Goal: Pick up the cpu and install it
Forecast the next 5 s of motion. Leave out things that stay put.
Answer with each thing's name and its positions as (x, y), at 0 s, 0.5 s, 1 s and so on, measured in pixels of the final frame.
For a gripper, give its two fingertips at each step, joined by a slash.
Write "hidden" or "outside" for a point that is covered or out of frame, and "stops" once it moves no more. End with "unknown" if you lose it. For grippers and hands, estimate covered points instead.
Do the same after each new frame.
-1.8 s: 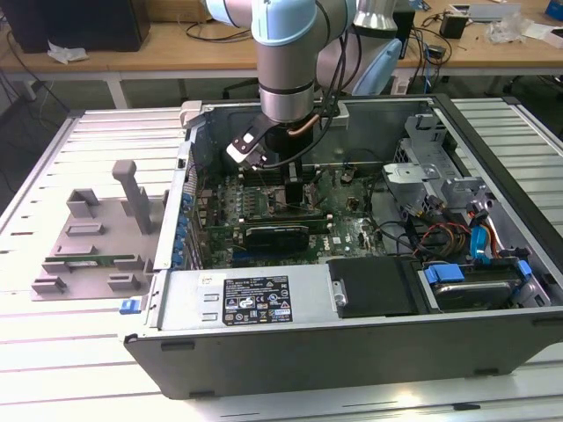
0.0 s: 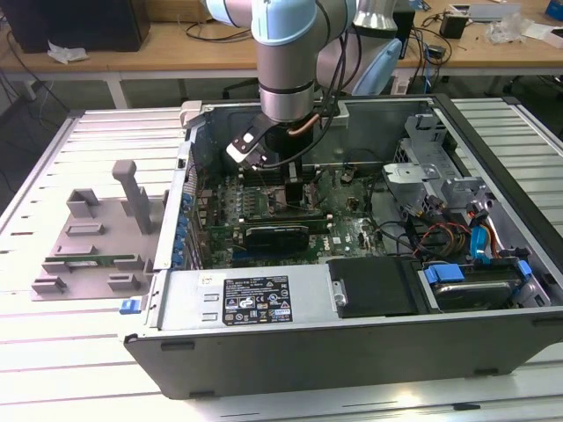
gripper: (292, 208)/(290, 192) (293, 209)/(291, 192) (293, 209)/(291, 192) (293, 210)/(290, 190) (293, 203)/(291, 184) (293, 202)/(291, 183) (292, 194)/(292, 193) (291, 195)/(291, 195) stops

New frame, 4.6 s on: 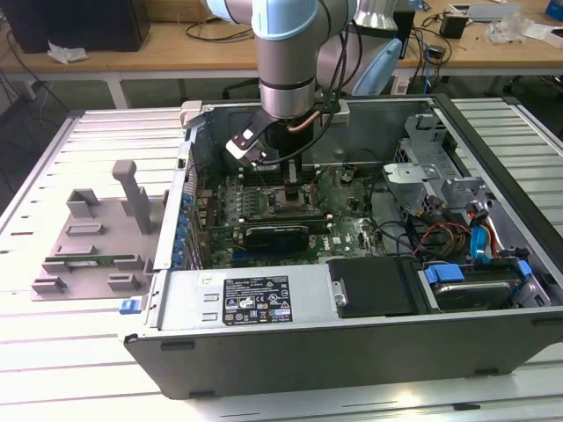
gripper: (291, 199)/(291, 198) (291, 200)/(291, 199) (291, 198)/(291, 197) (292, 193)/(292, 193) (292, 180)/(292, 180) (293, 171)/(293, 171) (293, 171)/(293, 171) (293, 171)/(293, 171) (293, 171)/(293, 171) (293, 167)/(293, 167) (293, 162)/(293, 162)

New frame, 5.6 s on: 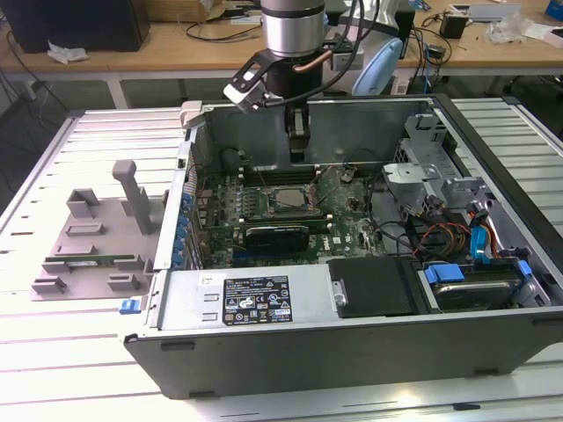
metal socket retention frame: (324, 186) (324, 186) (324, 186) (324, 186) (324, 186) (324, 186) (324, 186) (324, 186) (324, 186) (311, 190) (289, 197)
gripper: (300, 162)/(300, 161) (317, 161)/(317, 161) (335, 161)/(334, 161) (350, 161)/(350, 161) (349, 165)/(349, 165) (348, 171)/(348, 171) (346, 177)/(346, 176) (344, 180)/(344, 180) (344, 180)/(344, 180) (340, 180)/(340, 179) (333, 179)/(333, 179)

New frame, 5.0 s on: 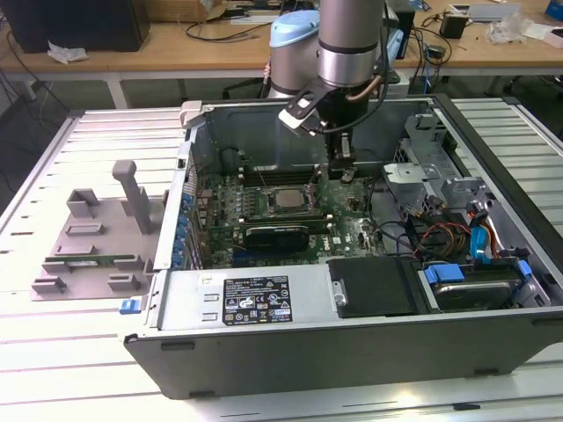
gripper: (333, 179)/(333, 179) (325, 178)/(325, 178) (315, 178)/(315, 177) (315, 177)/(315, 177) (310, 179)/(310, 178) (304, 182)/(304, 181) (297, 185)/(297, 184) stops

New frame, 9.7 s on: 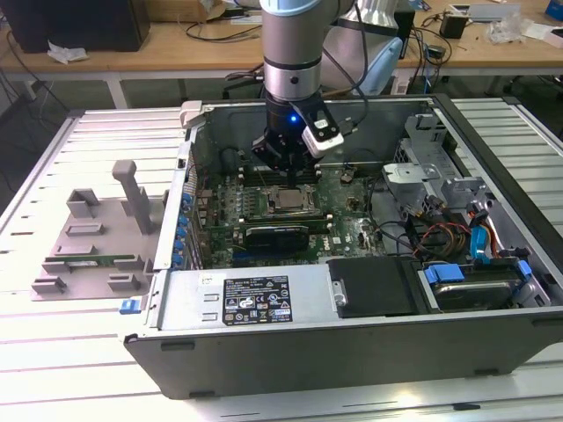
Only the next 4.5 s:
gripper: (291, 185)/(291, 185) (291, 187)/(291, 187) (291, 189)/(291, 189) (289, 190)/(289, 190) (283, 192)/(283, 192) (281, 195)/(280, 195) (280, 195)/(280, 195) (278, 197)/(277, 197) (274, 200)/(274, 200) (274, 201)/(273, 201)

